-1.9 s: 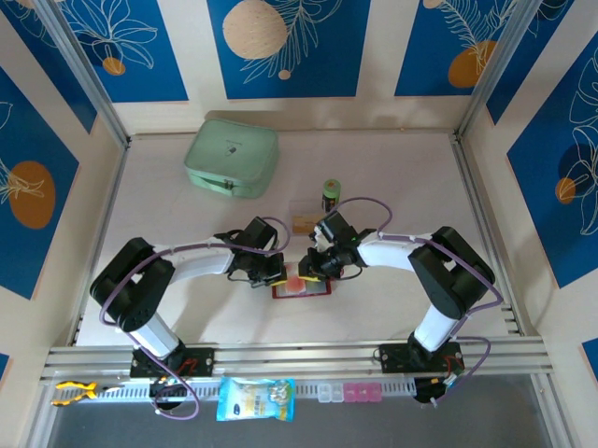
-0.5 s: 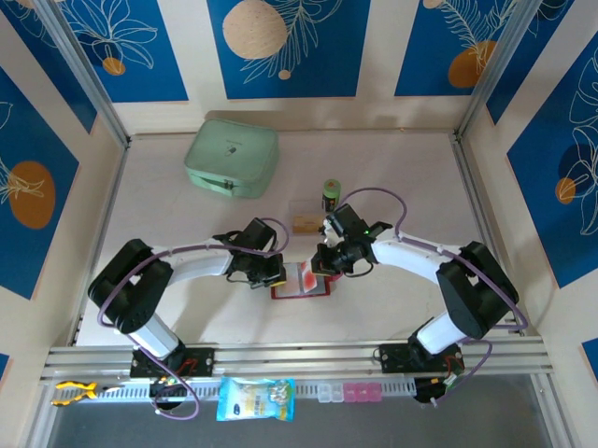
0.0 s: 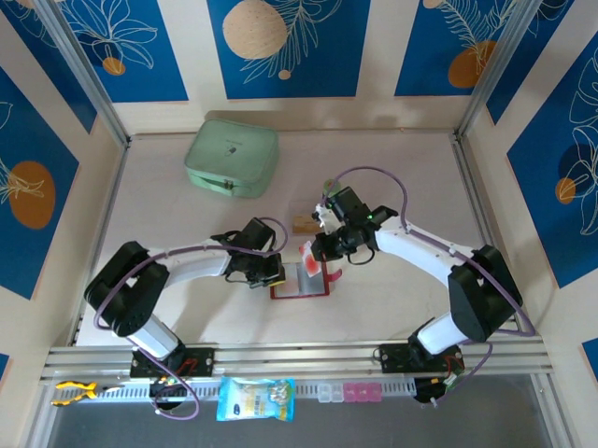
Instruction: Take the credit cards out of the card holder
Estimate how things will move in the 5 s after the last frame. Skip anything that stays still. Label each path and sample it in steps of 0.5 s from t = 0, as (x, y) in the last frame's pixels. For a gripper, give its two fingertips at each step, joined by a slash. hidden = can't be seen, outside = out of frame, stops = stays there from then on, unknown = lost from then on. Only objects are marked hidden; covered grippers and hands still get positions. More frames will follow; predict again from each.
red and white credit card: (310, 259) (320, 226) (310, 201) (309, 202) (306, 207) (303, 213) stops
robot's left gripper: (282, 273)/(283, 273) (278, 266)/(279, 265) (264, 266)/(266, 265) (257, 264)/(258, 263) (254, 264)/(256, 263) (253, 266)/(255, 265) (252, 266)/(254, 265) (254, 265)/(256, 264) (264, 269)/(266, 268) (274, 275)/(274, 275) (274, 273)/(274, 273)
robot's right gripper: (324, 244)/(324, 244) (335, 215)/(335, 215) (326, 191)/(326, 191) (325, 193)/(325, 193) (324, 204)/(324, 204) (314, 207)/(314, 207) (317, 206)/(318, 198) (317, 195)/(318, 188) (307, 216)/(311, 211) (308, 241)/(313, 240) (305, 252)/(308, 252)

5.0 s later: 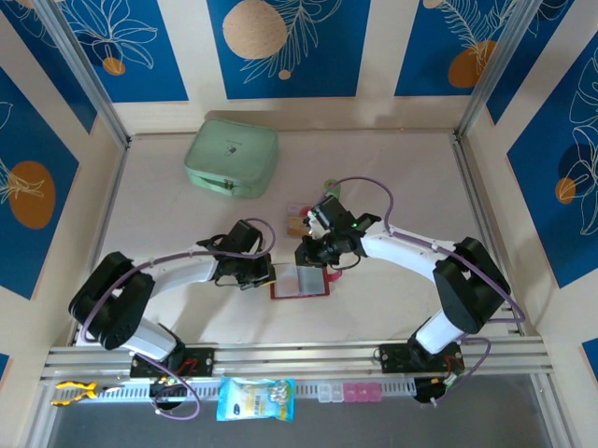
robot's left gripper: (274, 272)/(274, 272) (272, 274)/(272, 274) (270, 278)/(270, 278) (270, 278)/(270, 278) (270, 278)/(270, 278) (271, 277)/(271, 277) (271, 277)/(271, 277) (271, 277)/(271, 277) (269, 269)/(270, 269) (277, 267)/(284, 265) (279, 269)/(286, 266)
robot's right gripper: (304, 252)/(308, 252) (298, 253)/(304, 254) (293, 262)/(300, 264) (292, 269)/(299, 271) (293, 269)/(300, 270) (297, 268)/(304, 269) (301, 268)/(307, 269) (305, 269)/(309, 270) stops

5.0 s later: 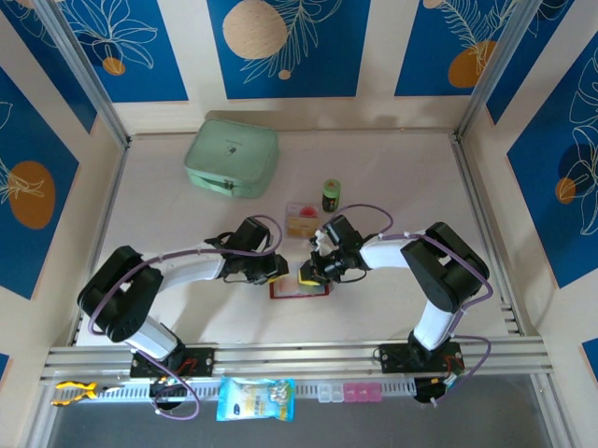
robot's left gripper: (279, 269)/(286, 266) (282, 268)/(287, 266) (285, 267)/(289, 266) (293, 262)/(296, 261) (306, 262)/(308, 261) (312, 260)/(318, 258) (307, 260)/(313, 258) (284, 267)/(286, 266) (277, 272)/(277, 272) stops
robot's right gripper: (306, 271)/(308, 271) (306, 271)/(308, 271) (304, 265)/(309, 267) (316, 249)/(321, 251) (325, 251)/(330, 254) (331, 251)/(336, 253) (329, 255)/(334, 257) (313, 262)/(319, 264) (305, 264)/(310, 266) (302, 264)/(308, 266) (299, 265)/(305, 266)

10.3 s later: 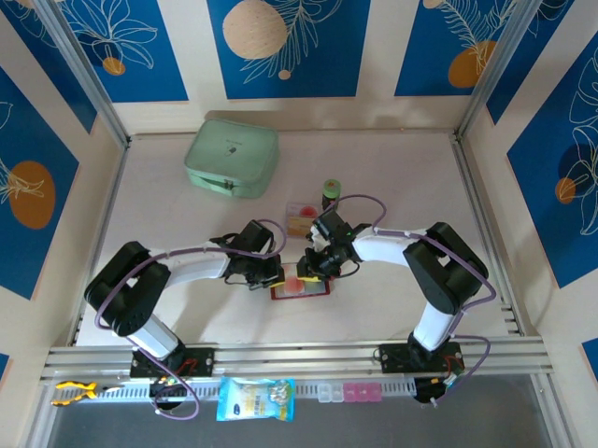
red and white credit card: (293, 280) (294, 280) (294, 279) (303, 275) (307, 273) (310, 259) (322, 215) (311, 199) (309, 202) (305, 209) (305, 210)
robot's left gripper: (282, 274)/(282, 274) (282, 274)/(282, 274) (282, 274)/(282, 274) (282, 274)/(282, 274) (282, 274)/(282, 274) (282, 267)/(282, 267) (271, 265)/(272, 264) (264, 264)/(265, 263) (257, 262)/(257, 261) (254, 263)/(255, 263) (260, 266)/(260, 265)
robot's right gripper: (306, 267)/(312, 268) (304, 267)/(308, 268) (308, 265)/(309, 266) (316, 262)/(317, 262) (321, 260)/(321, 260) (325, 247)/(325, 247) (339, 206)/(339, 206) (328, 190)/(328, 190) (325, 193)/(325, 193) (322, 200)/(324, 194) (320, 197)/(322, 191)

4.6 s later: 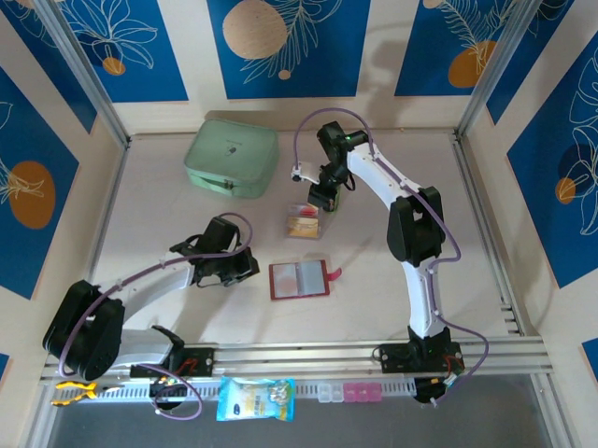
robot's left gripper: (255, 264)/(255, 263) (262, 267)/(262, 267) (272, 275)/(272, 275) (273, 275)/(273, 275) (271, 277)/(271, 277) (271, 277)/(271, 277) (270, 278)/(270, 278) (270, 278)/(270, 278) (270, 278)/(270, 278) (270, 277)/(270, 277) (277, 268)/(280, 266)
robot's right gripper: (322, 198)/(324, 192) (317, 199)/(320, 193) (316, 222)/(319, 220) (314, 240)/(315, 240) (299, 261)/(304, 262) (291, 267)/(298, 268) (290, 267)/(297, 268) (294, 267)/(301, 268) (299, 268)/(305, 268) stops

